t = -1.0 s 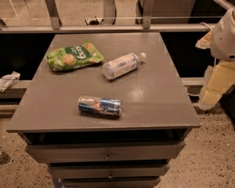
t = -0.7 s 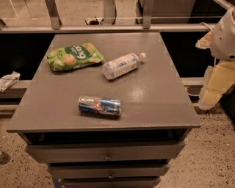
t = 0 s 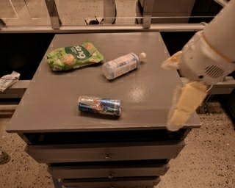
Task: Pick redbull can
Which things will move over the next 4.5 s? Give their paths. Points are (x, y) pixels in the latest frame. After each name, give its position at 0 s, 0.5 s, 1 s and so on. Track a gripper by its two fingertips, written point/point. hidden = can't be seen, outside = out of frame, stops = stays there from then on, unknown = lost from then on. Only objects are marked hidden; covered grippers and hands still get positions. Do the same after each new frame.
blue and silver Red Bull can: (100, 106) (100, 106) (100, 106) (100, 106) (100, 106) (100, 106) (105, 101) (112, 95) (117, 89) (113, 86)
robot gripper: (172, 128)/(163, 65) (136, 147)/(128, 79) (93, 153)/(91, 81) (80, 146)/(81, 80) (76, 138)/(82, 84) (82, 123)/(85, 90) (88, 110)/(92, 89) (94, 99)/(100, 85) (98, 92)/(104, 80) (91, 85)/(96, 73)

